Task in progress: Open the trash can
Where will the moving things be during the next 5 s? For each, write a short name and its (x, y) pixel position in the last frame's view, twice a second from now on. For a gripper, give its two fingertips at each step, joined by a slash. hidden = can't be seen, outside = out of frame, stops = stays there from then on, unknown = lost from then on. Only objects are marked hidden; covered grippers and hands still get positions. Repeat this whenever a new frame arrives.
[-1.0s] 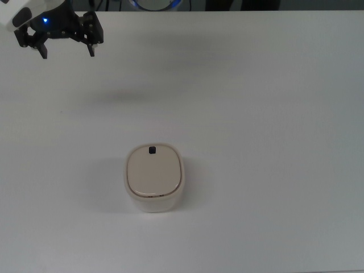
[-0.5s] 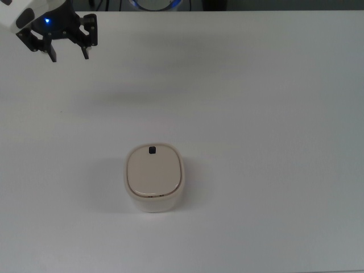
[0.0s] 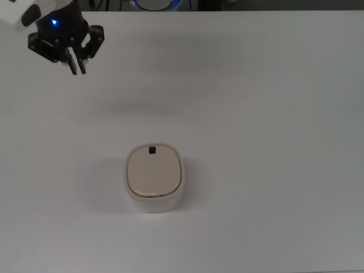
beige trash can lid: (154, 171) (154, 171) (154, 171) (154, 171) (154, 170) (154, 172) (155, 182) stops
gripper: (77, 72)/(85, 72) (111, 113)/(111, 113) (141, 154)/(142, 154) (147, 161)/(147, 161) (144, 161)/(145, 161) (131, 157)/(131, 157) (87, 117)/(104, 115) (60, 82)/(101, 77) (68, 68)/(110, 63) (74, 69)/(116, 63) (66, 67)/(109, 63)

